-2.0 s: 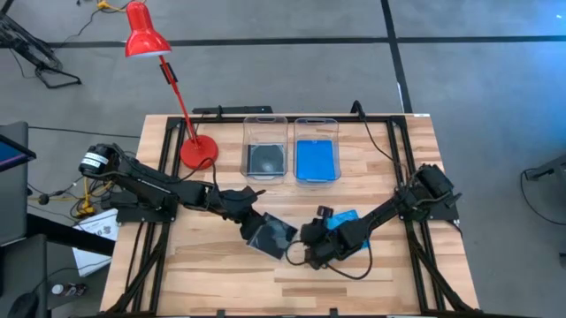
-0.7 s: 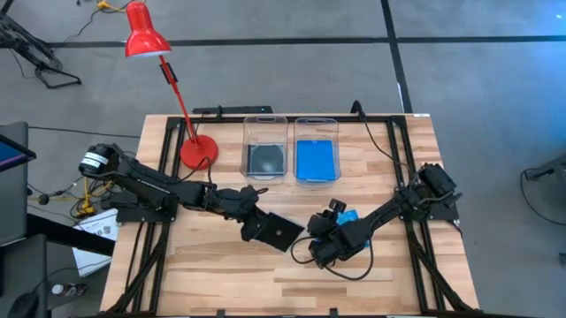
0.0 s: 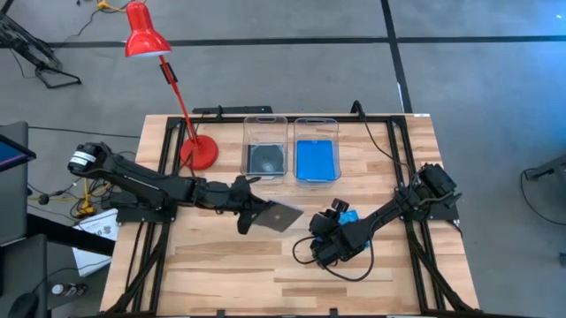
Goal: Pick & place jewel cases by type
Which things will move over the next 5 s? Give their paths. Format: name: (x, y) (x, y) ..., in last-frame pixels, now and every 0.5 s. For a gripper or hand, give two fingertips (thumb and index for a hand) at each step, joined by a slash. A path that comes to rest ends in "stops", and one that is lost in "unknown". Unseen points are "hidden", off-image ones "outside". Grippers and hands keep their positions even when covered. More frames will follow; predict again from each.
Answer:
black jewel case: (276, 216) (272, 192) (268, 154) (266, 144) (267, 150) (269, 153) stops
robot's left gripper: (270, 206)/(270, 207) (264, 185)/(264, 186) (256, 147)/(256, 148) (254, 134)/(255, 134) (258, 139)/(259, 140) (259, 141)/(261, 142) (258, 141)/(262, 142) (256, 140)/(261, 142) (250, 136)/(255, 138) (257, 133)/(261, 137) (260, 167)/(260, 176)
robot's right gripper: (317, 218)/(319, 213) (316, 218)/(319, 213) (316, 218)/(319, 213) (316, 218)/(319, 213) (316, 218)/(319, 213) (317, 218)/(319, 213) (317, 218)/(319, 213) (317, 218)/(319, 213) (317, 218)/(319, 213) (318, 218)/(321, 212) (345, 216)/(349, 211)

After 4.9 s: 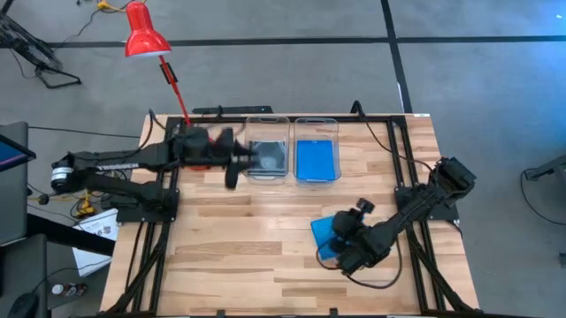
blue jewel case: (339, 234) (339, 234) (339, 234) (330, 241) (313, 256) (313, 256) (313, 256) (312, 257) stops
robot's left gripper: (259, 149)/(261, 157) (263, 222)/(262, 232) (278, 237)/(277, 246) (276, 230)/(275, 239) (272, 233)/(272, 242) (271, 256)/(270, 266) (283, 269)/(281, 278) (289, 269)/(287, 278) (282, 263)/(281, 272) stops
robot's right gripper: (335, 217)/(339, 212) (365, 213)/(370, 208) (366, 218)/(370, 213) (350, 220)/(353, 215) (327, 223)/(329, 218) (337, 231)/(339, 227) (339, 241)/(340, 237) (334, 244)/(336, 240) (331, 242)/(333, 239) (334, 234)/(337, 230) (326, 239)/(331, 233)

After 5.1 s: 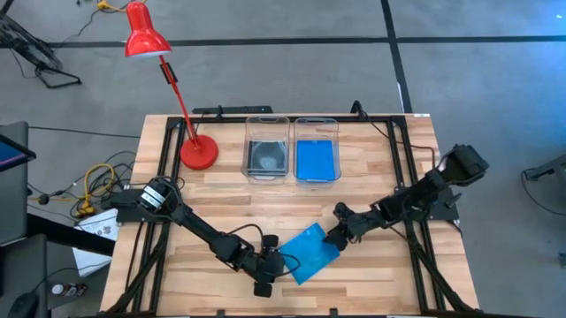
blue jewel case: (309, 254) (309, 253) (309, 253) (310, 250) (310, 249) (312, 245) (316, 234) (327, 201) (333, 170) (328, 150) (331, 146)
robot's left gripper: (281, 260)/(280, 269) (280, 258)/(280, 268) (279, 253)/(280, 262) (280, 249)/(281, 258) (279, 249)/(280, 258) (279, 249)/(280, 258) (278, 248)/(279, 257) (277, 238)/(278, 247) (286, 231)/(286, 241) (254, 205)/(255, 216) (232, 184)/(234, 195)
robot's right gripper: (324, 242)/(329, 236) (322, 246)/(325, 239) (325, 249)/(329, 243) (323, 248)/(326, 243) (322, 246)/(323, 241) (326, 240)/(327, 238) (331, 232)/(331, 230) (343, 209)/(343, 207) (353, 166)/(354, 164) (346, 150)/(346, 148) (333, 145)/(333, 143)

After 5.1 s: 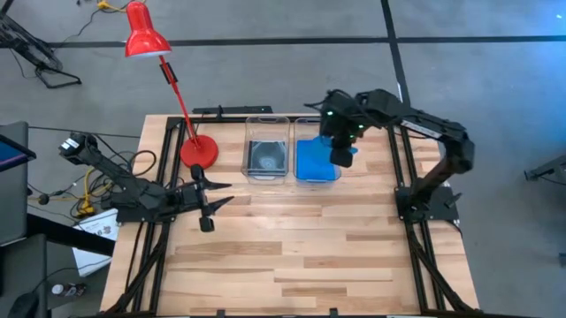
blue jewel case: (333, 148) (330, 153) (327, 155) (323, 157) (320, 159) (318, 159) stops
robot's left gripper: (232, 184)/(234, 195) (231, 182)/(234, 193) (230, 180)/(234, 190) (230, 180)/(234, 190) (230, 178)/(233, 188) (230, 178)/(233, 188) (230, 178)/(233, 188) (230, 178)/(233, 188) (229, 178)/(233, 187) (223, 167)/(228, 176) (207, 156)/(210, 167)
robot's right gripper: (332, 147)/(332, 145) (330, 155)/(330, 152) (327, 158)/(326, 156) (326, 163)/(325, 161) (320, 161)/(320, 159) (319, 163)/(319, 161) (320, 163)/(318, 157) (318, 153)/(317, 141) (319, 140)/(319, 129) (316, 122)/(318, 108) (331, 123)/(333, 110)

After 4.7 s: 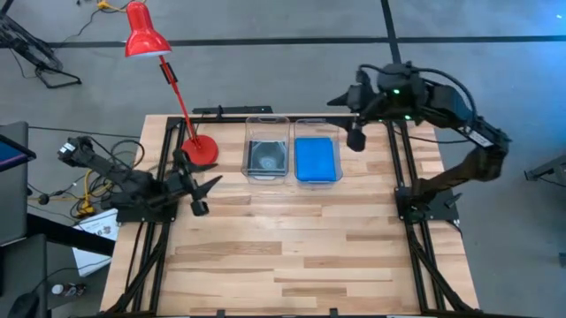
robot's left gripper: (219, 164)/(223, 174) (211, 154)/(213, 165) (206, 154)/(208, 164) (209, 161)/(211, 171) (210, 162)/(211, 172) (211, 166)/(212, 176) (213, 176)/(213, 186) (217, 174)/(217, 183) (221, 179)/(221, 189) stops
robot's right gripper: (324, 120)/(326, 106) (328, 126)/(330, 112) (345, 142)/(348, 129) (341, 158)/(343, 147) (354, 169)/(356, 159) (355, 178)/(356, 169) (354, 178)/(355, 171) (354, 177)/(355, 171) (353, 180)/(353, 173) (352, 185)/(352, 179) (352, 184)/(352, 178)

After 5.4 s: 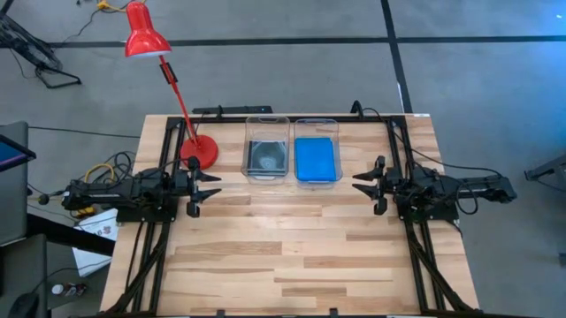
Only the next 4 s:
human hand: outside outside outside (9, 316)/(16, 314) (6, 316)/(18, 305) (6, 313)/(23, 303) (7, 310)/(28, 304) stops

